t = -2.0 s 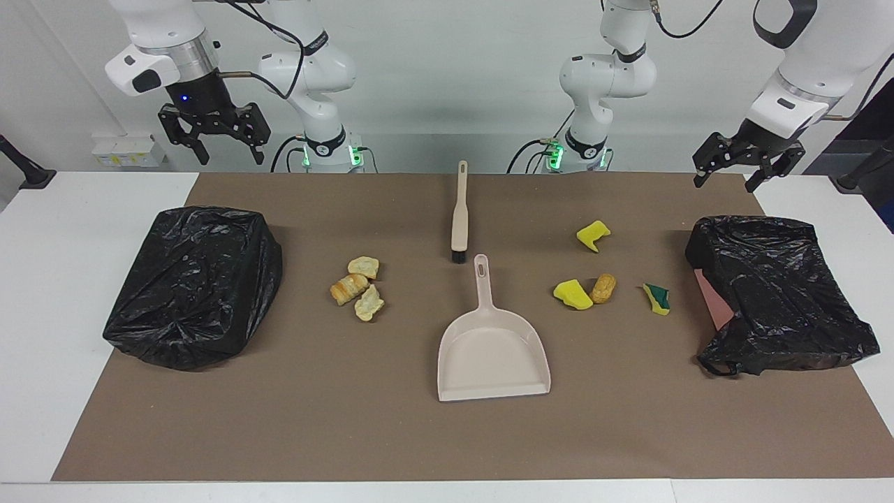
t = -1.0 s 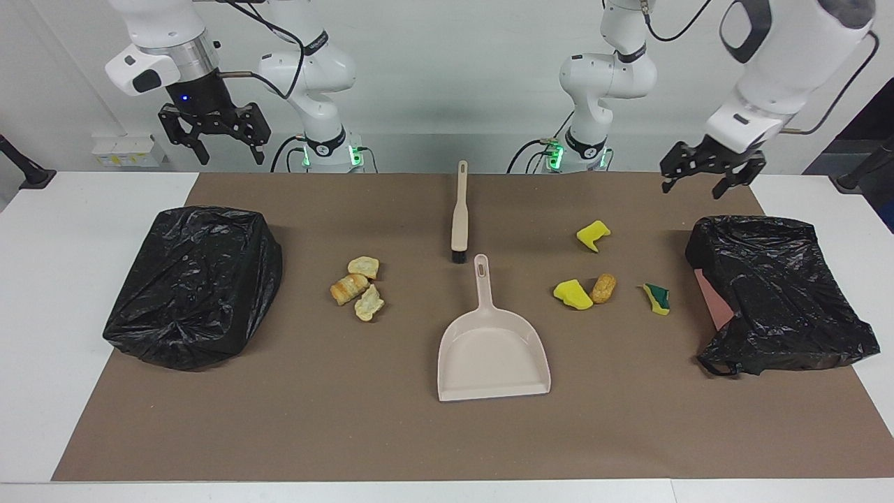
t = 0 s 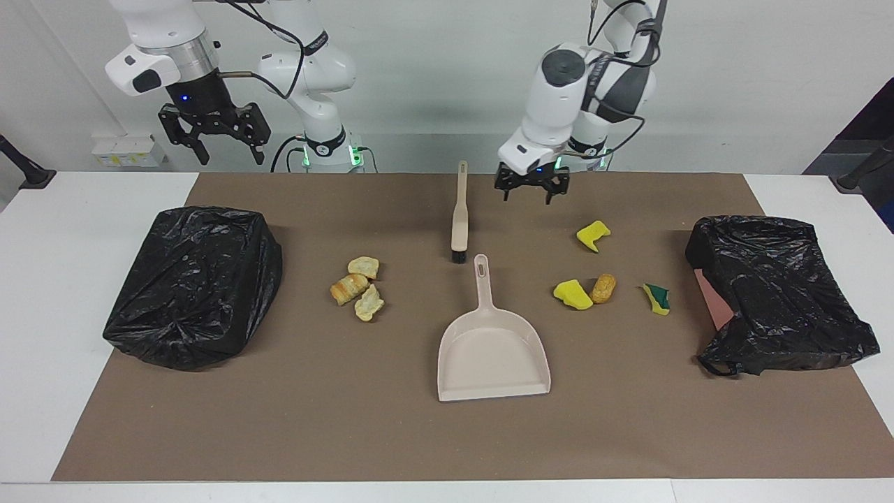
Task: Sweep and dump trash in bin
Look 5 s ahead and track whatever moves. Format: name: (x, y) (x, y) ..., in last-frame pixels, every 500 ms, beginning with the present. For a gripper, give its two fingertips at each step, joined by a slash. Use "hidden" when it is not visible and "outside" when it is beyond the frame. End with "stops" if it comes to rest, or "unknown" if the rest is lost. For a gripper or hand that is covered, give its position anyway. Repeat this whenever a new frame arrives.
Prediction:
beige hand brush: (460, 212) (460, 212) (460, 213) (463, 214) (505, 223) (571, 236) (610, 218) (603, 204) (580, 222) (569, 240) (611, 244)
notched yellow sponge piece: (592, 235) (592, 235) (592, 235) (592, 235) (592, 235) (592, 235) (592, 235) (592, 235) (574, 256) (560, 277) (557, 282)
yellow sponge wedge: (571, 293) (571, 293) (571, 293) (571, 293) (571, 293) (571, 293) (571, 293) (571, 293) (571, 293) (568, 308) (567, 313)
robot's left gripper: (507, 199)/(546, 202) (453, 194)/(487, 198) (447, 193)/(480, 198) (458, 197)/(467, 198) (494, 198)/(504, 198) (555, 213)/(565, 211) (597, 196)/(605, 190) (588, 185)/(595, 179) (557, 212)/(563, 207) (545, 241)/(550, 235) (587, 231)/(594, 226)
robot's right gripper: (208, 162)/(259, 162) (208, 162)/(259, 162) (208, 162)/(259, 162) (208, 162)/(259, 162) (208, 162)/(259, 162) (208, 162)/(259, 162) (208, 162)/(259, 162) (208, 162)/(259, 162) (208, 162)/(259, 162) (236, 162)/(287, 159) (328, 207)/(374, 203)

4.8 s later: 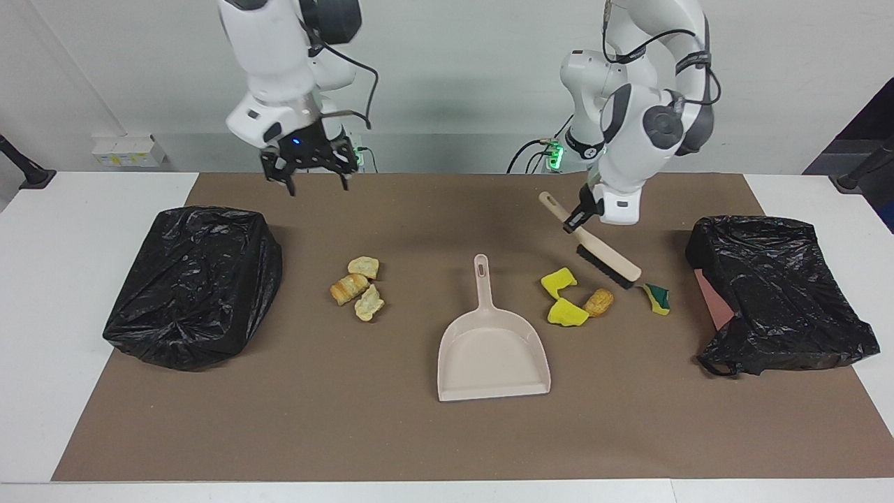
beige hand brush: (590, 240) (657, 251) (695, 265) (671, 272) (635, 274) (610, 274) (600, 274) (584, 272) (539, 261) (496, 250) (545, 262)
beige dustpan: (492, 342) (492, 342) (492, 342) (492, 342) (491, 343) (477, 335) (445, 301) (448, 286) (457, 288) (465, 289) (465, 289)
notched yellow sponge piece: (557, 282) (557, 282) (557, 282) (557, 282) (557, 282) (557, 282) (553, 282) (540, 278) (507, 263) (475, 248) (480, 254)
yellow sponge wedge: (567, 313) (567, 313) (567, 313) (567, 313) (567, 313) (559, 316) (554, 318) (546, 322) (540, 326) stops
golden brown nugget: (598, 302) (598, 302) (598, 302) (598, 302) (592, 299) (576, 301) (569, 303) (557, 305) (515, 304) (474, 303) (474, 303)
green and yellow sponge piece: (655, 298) (655, 298) (655, 298) (652, 299) (614, 297) (589, 297) (580, 298) (565, 297) (519, 287) (473, 278) (480, 279)
robot's left gripper: (567, 232)/(572, 226) (635, 237)/(643, 233) (680, 249)/(690, 247) (662, 253)/(672, 253) (629, 255)/(638, 256) (604, 255)/(614, 257) (597, 255)/(606, 256) (578, 252)/(588, 253) (531, 242)/(540, 243) (489, 228)/(498, 230) (534, 240)/(544, 241)
robot's right gripper: (294, 192)/(343, 187) (405, 238)/(448, 236) (451, 268)/(489, 266) (458, 286)/(492, 283) (471, 287)/(484, 286) (435, 285)/(447, 278) (381, 266)/(387, 255) (393, 264)/(398, 253) (411, 268)/(415, 258) stops

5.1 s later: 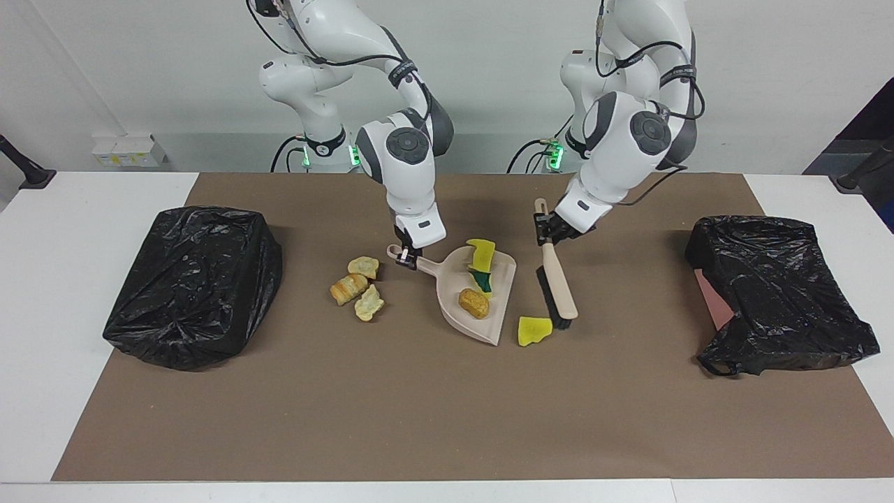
beige hand brush: (552, 264) (568, 296) (515, 276) (515, 275) (565, 253) (526, 228) (501, 217) (496, 213) stops
beige dustpan: (465, 289) (465, 289) (467, 289) (467, 289) (461, 289) (403, 280) (309, 271) (206, 249) (162, 239) (138, 237) (133, 212)
notched yellow sponge piece: (481, 254) (481, 254) (483, 254) (483, 253) (478, 252) (429, 240) (342, 235) (250, 226) (218, 228) (217, 232) (225, 232)
yellow sponge wedge: (534, 330) (534, 330) (490, 323) (470, 315) (463, 314) (397, 307) (294, 299) (190, 277) (155, 267) (164, 270) (171, 255)
golden brown nugget: (474, 303) (474, 303) (474, 302) (456, 292) (449, 291) (387, 280) (289, 269) (188, 247) (148, 240) (169, 246) (193, 245)
green and yellow sponge piece: (481, 279) (481, 279) (483, 281) (479, 281) (472, 280) (418, 273) (324, 266) (222, 246) (182, 238) (197, 246) (206, 257)
robot's left gripper: (540, 244)/(550, 244) (559, 276)/(569, 276) (515, 256)/(524, 259) (514, 254)/(524, 256) (558, 233)/(569, 234) (513, 207)/(522, 206) (486, 201)/(494, 200) (491, 208)/(523, 205) (554, 227)/(589, 228) (625, 227)/(664, 232) (668, 209)/(713, 213)
robot's right gripper: (412, 268)/(417, 258) (413, 268)/(418, 258) (415, 267)/(420, 257) (415, 267)/(420, 257) (407, 267)/(412, 257) (343, 251)/(351, 240) (247, 234)/(258, 223) (133, 209)/(145, 199) (73, 200)/(83, 189) (57, 206)/(65, 194) (52, 180)/(59, 168)

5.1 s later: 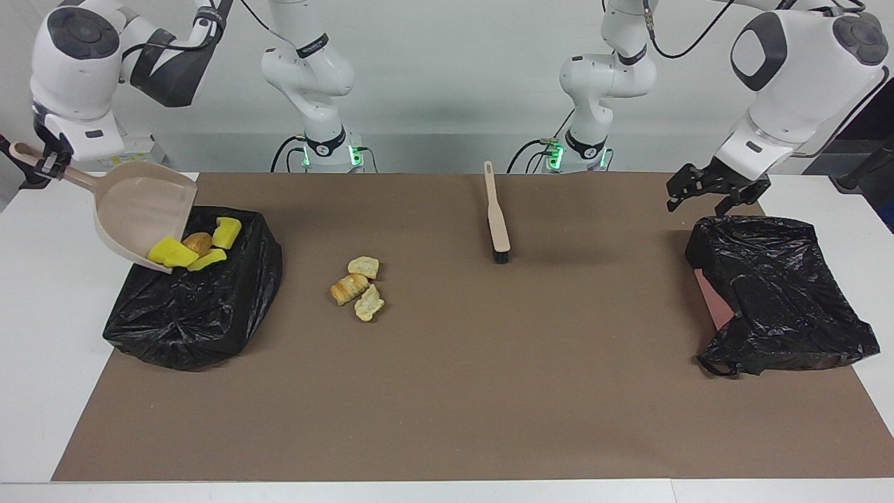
beige dustpan: (133, 210) (119, 193) (117, 178) (182, 174) (252, 193) (330, 239) (419, 288) (472, 321) (507, 344) stops
yellow sponge wedge: (172, 253) (164, 246) (166, 243) (184, 228) (193, 221) stops
robot's left gripper: (673, 208)/(718, 212) (698, 206)/(746, 207) (698, 200)/(747, 201) stops
robot's right gripper: (53, 176)/(60, 163) (44, 159)/(50, 146) (41, 142)/(49, 129) (104, 110)/(112, 99) (191, 141)/(203, 133) (302, 179)/(316, 176) (408, 229)/(422, 228) (476, 263)/(489, 263) (493, 286)/(507, 286) (490, 283)/(517, 282) (477, 225)/(516, 222)

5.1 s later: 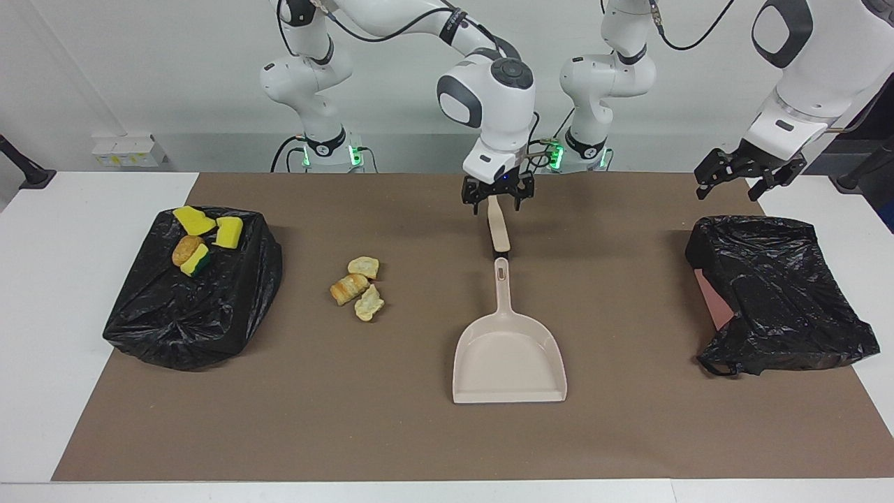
beige hand brush: (496, 212) (496, 212) (496, 212) (496, 213) (486, 214) (435, 210) (371, 230) (308, 253) (325, 252) (356, 247) (341, 241)
pale bread chunk: (363, 267) (363, 267) (363, 267) (363, 267) (363, 267) (363, 267) (363, 267) (363, 267) (367, 265) (383, 257) (388, 256)
striped croissant piece: (348, 288) (348, 288) (348, 288) (348, 288) (348, 288) (348, 288) (348, 288) (348, 288) (354, 286) (383, 279) (390, 279)
robot's left gripper: (703, 195)/(751, 196) (703, 195)/(751, 196) (703, 195)/(751, 196) (677, 200)/(725, 202) (579, 236)/(624, 238) (521, 273)/(563, 276) (499, 285)/(540, 287) (485, 289)/(520, 292) (498, 291)/(511, 293) (502, 287)/(516, 290) (509, 278)/(522, 280)
robot's right gripper: (476, 211)/(514, 207) (471, 196)/(503, 191) (470, 187)/(501, 182) (482, 191)/(494, 189) (483, 194)/(492, 192) (426, 182)/(436, 182) (349, 206)/(360, 208) (303, 220)/(314, 221) (322, 220)/(333, 221) (363, 216)/(373, 217) (335, 210)/(346, 211)

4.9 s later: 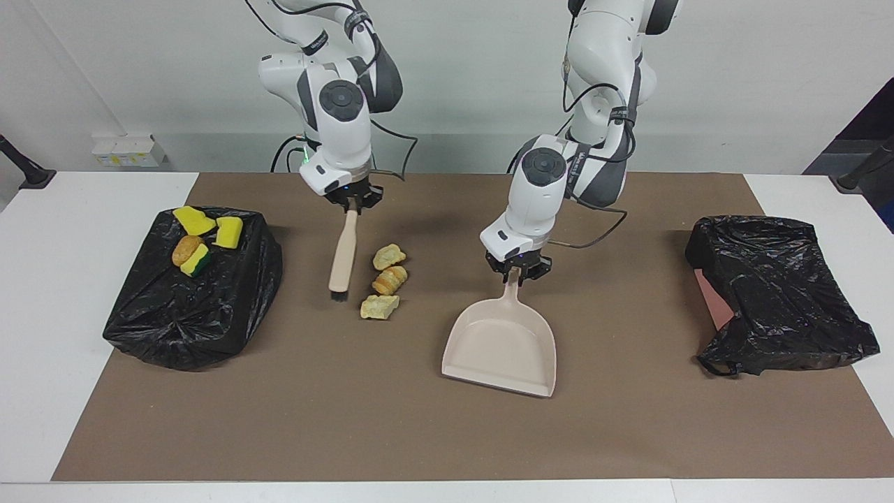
beige hand brush: (346, 242) (336, 239) (353, 238) (365, 241) (403, 239) (450, 234) (473, 225) (406, 231) (336, 279) (381, 272) (433, 254)
beige dustpan: (500, 335) (520, 315) (553, 289) (555, 274) (528, 264) (516, 263) (509, 266) (499, 268) (490, 267) stops
pale bread chunk: (388, 256) (388, 256) (388, 256) (389, 256) (423, 250) (470, 243) (488, 245) (474, 247) (456, 247) stops
striped croissant piece: (390, 279) (390, 279) (390, 279) (390, 279) (424, 275) (466, 271) (490, 274) (481, 275) stops
pale bread chunk: (379, 306) (379, 306) (379, 306) (379, 306) (380, 305) (380, 305) (380, 305) (380, 305) (380, 305) (417, 292) (457, 275)
robot's left gripper: (506, 281)/(519, 283) (537, 258)/(550, 263) (600, 238)/(611, 248) (609, 237)/(616, 248) (576, 236)/(580, 246) (560, 239)/(564, 249) (555, 244)/(559, 254) (545, 243)/(550, 253) (533, 236)/(539, 246) stops
robot's right gripper: (346, 211)/(357, 212) (313, 212)/(324, 212) (349, 206)/(359, 206) (364, 212)/(373, 212) (401, 212)/(410, 213) (449, 208)/(458, 207) (475, 197)/(484, 195) (400, 202)/(410, 202) (319, 250)/(330, 249) (360, 251)/(369, 248) (428, 222)/(437, 218)

